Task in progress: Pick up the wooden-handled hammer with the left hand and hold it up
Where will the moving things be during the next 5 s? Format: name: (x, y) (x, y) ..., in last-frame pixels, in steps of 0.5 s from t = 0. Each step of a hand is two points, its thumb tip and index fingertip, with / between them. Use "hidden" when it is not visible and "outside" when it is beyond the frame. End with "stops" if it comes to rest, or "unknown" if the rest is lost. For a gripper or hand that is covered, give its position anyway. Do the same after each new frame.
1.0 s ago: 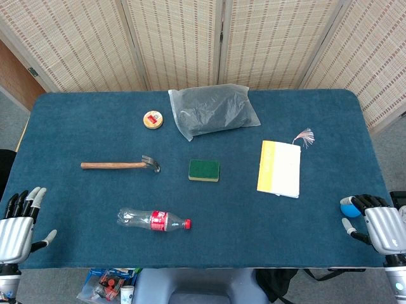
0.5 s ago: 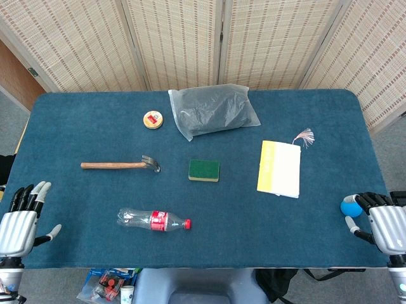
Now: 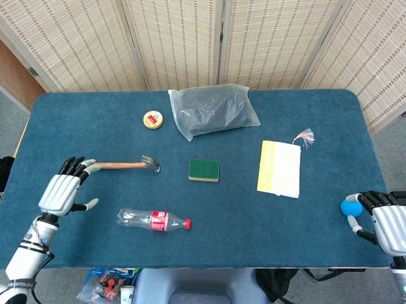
wooden-handled hammer: (122, 165) (122, 165) (122, 165) (122, 165) (122, 165) (122, 167) (133, 165) (159, 165) (164, 163) (164, 164) (160, 166)
left robot hand: (97, 200)/(100, 167) (124, 182)/(131, 155) (127, 178)/(133, 153) (130, 176)/(134, 157) (132, 173)/(134, 158) (134, 168)/(136, 158) (148, 166)/(151, 156) (173, 167)/(177, 157) (179, 166)/(183, 157) (178, 167)/(183, 158) (174, 169)/(178, 161)
right robot hand: (350, 217)/(346, 198) (354, 219)/(351, 200) (358, 219)/(355, 201) (359, 219)/(357, 201) (360, 219)/(357, 201) (359, 219)/(357, 201) (359, 219)/(357, 201) (360, 220)/(358, 202) (363, 220)/(362, 203) stops

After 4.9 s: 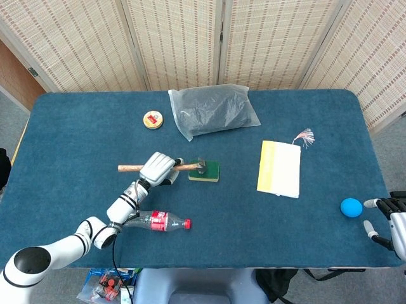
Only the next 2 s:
wooden-handled hammer: (164, 167) (145, 163) (136, 166) (138, 172) (138, 172)
left robot hand: (178, 170)/(182, 162) (160, 165)/(163, 156) (148, 167)/(152, 154) (129, 177)/(131, 142) (83, 192)/(76, 154)
right robot hand: (365, 221)/(364, 204) (362, 221)/(361, 203) (362, 221)/(360, 203) (360, 220)/(358, 202) (355, 219)/(352, 202)

